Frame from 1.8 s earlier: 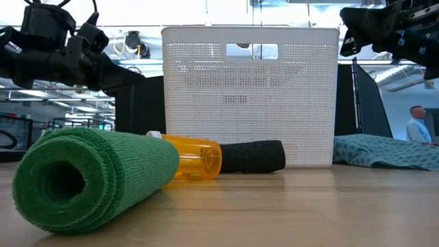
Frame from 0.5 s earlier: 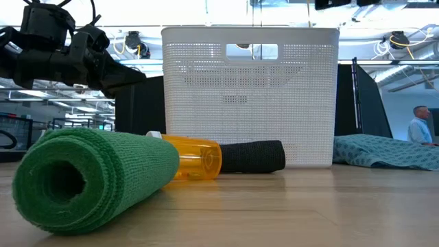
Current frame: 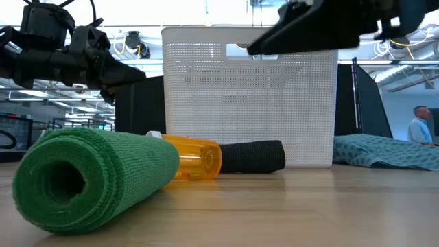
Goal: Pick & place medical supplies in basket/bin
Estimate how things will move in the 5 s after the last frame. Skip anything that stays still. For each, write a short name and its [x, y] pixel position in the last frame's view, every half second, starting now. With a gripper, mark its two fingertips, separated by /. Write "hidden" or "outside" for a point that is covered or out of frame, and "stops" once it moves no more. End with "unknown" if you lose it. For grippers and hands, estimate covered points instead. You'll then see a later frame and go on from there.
black bandage roll: [245, 157] [245, 157] [244, 157] [244, 86] hidden hidden hidden hidden hidden hidden hidden
robot's left gripper: [147, 77]/[146, 75] [145, 74]/[145, 72] [145, 67]/[144, 64] [145, 67]/[144, 65] [145, 72]/[144, 70] [144, 77]/[143, 74] [143, 80]/[143, 77] [143, 81]/[142, 78] [145, 81]/[144, 79] [145, 80]/[145, 78] [144, 88]/[143, 86]
robot's right gripper: [255, 54]/[246, 57] [246, 129]/[246, 119] [248, 161]/[248, 147] [248, 112]/[247, 110] outside outside outside outside outside [234, 80]/[235, 80] [236, 91]/[235, 90]

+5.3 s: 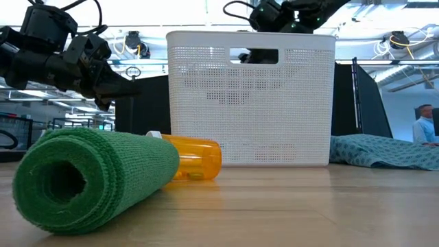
robot's left gripper: [143, 91]/[142, 89] [145, 83]/[144, 82] [145, 83]/[144, 82] [145, 82]/[144, 81] [145, 80]/[145, 79] [145, 83]/[144, 82] [145, 83]/[144, 83] [145, 85]/[144, 84] [145, 86]/[144, 85] [145, 91]/[145, 90] [156, 18]/[156, 18]
robot's right gripper: [234, 87]/[233, 86] [241, 101]/[240, 100] [244, 130]/[243, 129] [242, 117]/[241, 113] [242, 79]/[244, 76] [285, 4]/[285, 4] [313, 10]/[313, 10] outside [348, 1]/[348, 1] [344, 16]/[344, 16] [345, 13]/[345, 13]

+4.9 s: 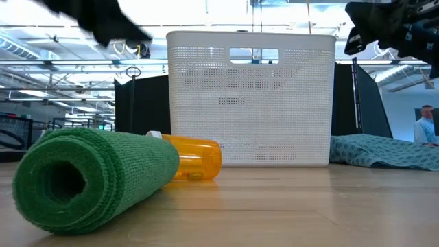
orange pill bottle with white cap: [185, 156] [183, 156] [182, 156] [179, 146] [173, 122] [159, 94] [131, 61] [141, 26] [180, 4] hidden hidden
robot's left gripper: [152, 42]/[152, 42] [190, 21]/[192, 14] [194, 117]/[210, 104] [180, 176]/[191, 186] [174, 174]/[174, 178] [178, 45]/[174, 36] [134, 20]/[131, 8] [146, 22]/[148, 9] [223, 38]/[228, 29] [245, 125]/[251, 120] [240, 132]/[245, 129]
robot's right gripper: [345, 12]/[345, 12] [345, 13]/[345, 13] [345, 13]/[345, 13] [344, 16]/[344, 16] [344, 19]/[344, 19] [343, 23]/[343, 23] [343, 22]/[343, 22] [344, 15]/[344, 15] [344, 16]/[344, 16] [343, 21]/[343, 21] [343, 21]/[343, 21]

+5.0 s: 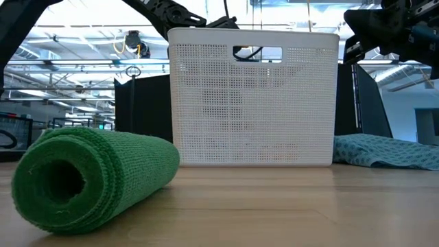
robot's left gripper: [240, 132]/[245, 129] [244, 96]/[251, 89] [194, 8]/[194, 6] [133, 48]/[133, 47] [117, 67]/[117, 67] [117, 76]/[114, 74] [117, 77]/[114, 74] [116, 80]/[113, 77] [116, 82]/[113, 80] [116, 82]/[114, 80] [119, 84]/[117, 82]
robot's right gripper: [343, 21]/[343, 21] [343, 21]/[343, 21] [349, 16]/[349, 16] [345, 14]/[345, 14] [345, 14]/[345, 14] outside outside outside [202, 25]/[150, 25] [183, 73]/[129, 71] [186, 137]/[136, 136]

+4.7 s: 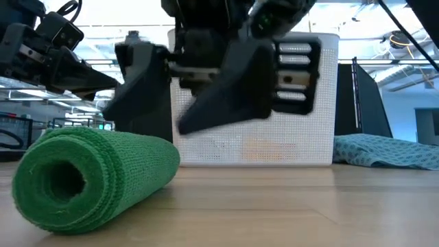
robot's left gripper: [116, 82]/[114, 81] [121, 85]/[119, 83] [121, 85]/[119, 83] [120, 85]/[118, 84] [120, 87]/[118, 85] [120, 89]/[119, 86] [121, 89]/[119, 86] [127, 80]/[126, 78] [128, 76]/[127, 74] [127, 81]/[126, 79] [127, 82]/[126, 80]
robot's right gripper: [189, 103]/[129, 100] [183, 140]/[144, 140] [176, 131]/[169, 131] outside/[184, 1] outside outside outside outside [235, 67]/[236, 68] [237, 111]/[237, 111] [243, 118]/[243, 118]

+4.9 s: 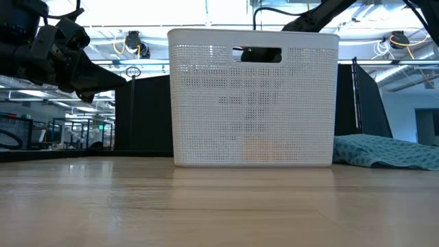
robot's left gripper: [127, 82]/[126, 80] [127, 83]/[126, 81] [126, 88]/[125, 87] [123, 52]/[123, 52] [124, 38]/[124, 38] [96, 19]/[96, 19] [97, 49]/[97, 49] [97, 55]/[97, 55] stops
robot's right gripper: [243, 120]/[244, 120] [242, 100]/[245, 101] [266, 13]/[265, 16] outside outside outside [357, 17]/[357, 17] [351, 40]/[351, 40] [355, 38]/[355, 38] [358, 28]/[358, 28] [358, 21]/[358, 21]

